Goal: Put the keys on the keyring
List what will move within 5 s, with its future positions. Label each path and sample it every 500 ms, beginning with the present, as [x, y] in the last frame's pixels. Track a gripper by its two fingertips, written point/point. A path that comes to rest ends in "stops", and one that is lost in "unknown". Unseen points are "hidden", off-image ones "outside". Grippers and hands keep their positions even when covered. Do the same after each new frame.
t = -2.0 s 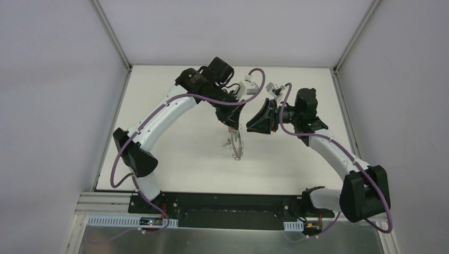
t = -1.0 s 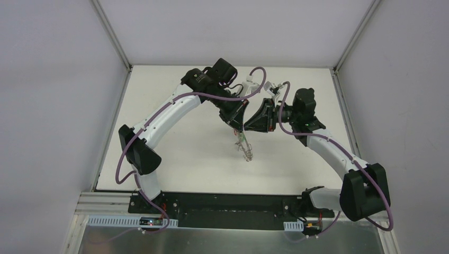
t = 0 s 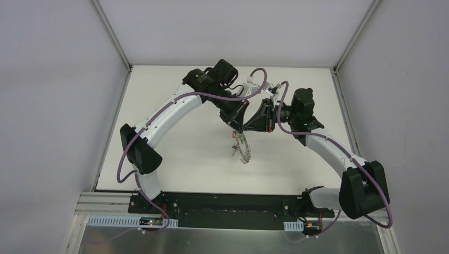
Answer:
key with red tag: [234, 135] [237, 135] [250, 130] [248, 130] [250, 129] [249, 130] [243, 133] [237, 134] stops
key with black tag: [234, 149] [240, 150] [247, 143] [242, 146] [246, 144] [243, 142] [240, 144] [238, 146] stops
robot's right gripper: [243, 128]/[243, 127] [243, 127]/[243, 127] [247, 124]/[247, 124] [248, 124]/[248, 124] [248, 123]/[248, 123] [249, 122]/[249, 122] [249, 122]/[249, 122] [249, 123]/[249, 120] [246, 127]/[246, 123] [244, 129]/[243, 125] [243, 128]/[243, 127]

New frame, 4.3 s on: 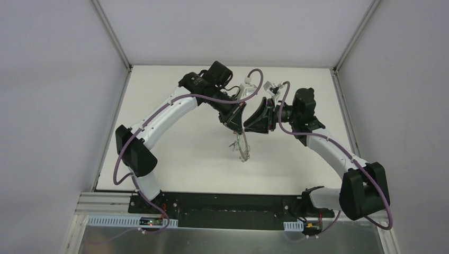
key with red tag: [235, 133] [236, 134] [237, 134] [238, 135] [240, 131] stops
key with black tag: [234, 145] [236, 146] [239, 147] [242, 149] [241, 145] [240, 142] [240, 142] [242, 142] stops

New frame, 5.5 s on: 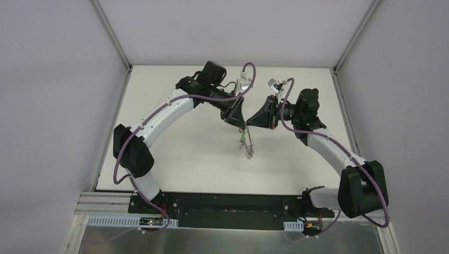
large metal keyring: [248, 141] [247, 140] [244, 141] [241, 143] [237, 144] [239, 146] [242, 147] [242, 145] [245, 143] stops
key with red tag: [241, 131] [241, 129] [238, 129] [237, 131] [240, 132] [240, 136] [236, 136] [232, 137] [233, 135] [238, 132] [244, 131]
key with black tag: [243, 145] [239, 142] [237, 143] [234, 144] [230, 146] [237, 149] [238, 149] [234, 149] [237, 148] [241, 147] [242, 145]
robot's right gripper: [246, 122]/[246, 122] [247, 122]/[247, 122] [247, 122]/[247, 122] [244, 127]/[244, 127] [245, 128]/[245, 125] [243, 130]/[242, 127] [241, 131]/[241, 130] [241, 131]/[241, 131] [244, 127]/[244, 127] stops

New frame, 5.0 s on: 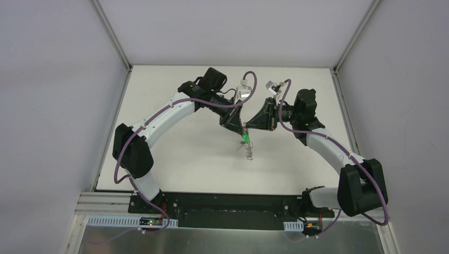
key with red tag: [244, 131] [238, 134] [233, 136] [232, 137] [234, 136] [238, 132] [241, 130] [245, 129] [247, 127] [243, 127] [240, 128]
robot's left gripper: [245, 132]/[245, 132] [246, 132]/[246, 132] [246, 131]/[246, 132] [246, 132]/[246, 132] [245, 132]/[245, 134] [245, 124]/[246, 127] stops

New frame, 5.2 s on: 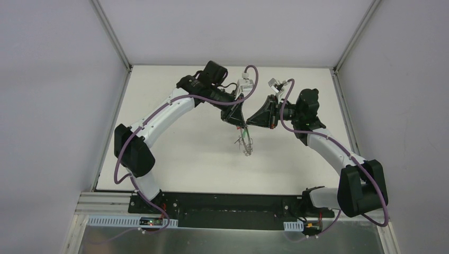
large metal keyring: [246, 139] [246, 137] [246, 138] [246, 139] [248, 137] [248, 138] [247, 139] [245, 139] [245, 139] [241, 139] [237, 140]
key with green tag: [245, 135] [245, 134] [244, 134] [244, 135] [247, 133] [246, 133] [245, 134] [243, 132] [242, 133] [238, 135] [235, 137]
key with red tag: [239, 128] [240, 127] [241, 128] [239, 129] [239, 129] [240, 130] [242, 130] [246, 129] [248, 129] [244, 128] [237, 128]

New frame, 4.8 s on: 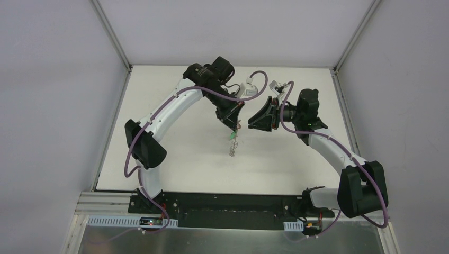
large metal keyring: [235, 139] [240, 142] [244, 144] [243, 142] [243, 142] [244, 143] [245, 142] [247, 133] [248, 120] [248, 124] [248, 128]
key with green tag: [233, 136] [238, 138] [240, 139] [241, 140] [241, 140] [240, 141] [240, 139] [243, 130] [245, 117] [246, 118] [248, 119]
key with red tag: [239, 126] [235, 130] [234, 136] [232, 133] [232, 133] [234, 133] [236, 132] [239, 123] [242, 111] [249, 114] [253, 117]
key with black tag: [235, 145] [240, 147] [238, 151] [232, 146] [233, 145] [235, 147] [237, 147] [241, 139] [246, 127] [247, 130] [248, 133]
robot's left gripper: [237, 129]/[237, 129] [240, 130]/[240, 130] [241, 131]/[241, 132] [241, 132]/[241, 132] [241, 132]/[241, 132] [241, 132]/[242, 132] [243, 130]/[244, 131] [238, 123]/[240, 126] [239, 117]/[242, 122] [240, 110]/[244, 119] [247, 111]/[249, 119]
robot's right gripper: [248, 125]/[248, 121] [245, 130]/[244, 125] [243, 130]/[242, 127] [243, 130]/[242, 127] [242, 129]/[242, 127] [242, 127]/[242, 127] [244, 126]/[244, 126] [249, 120]/[249, 120] [252, 104]/[252, 104] [253, 106]/[253, 106] [253, 109]/[253, 109]

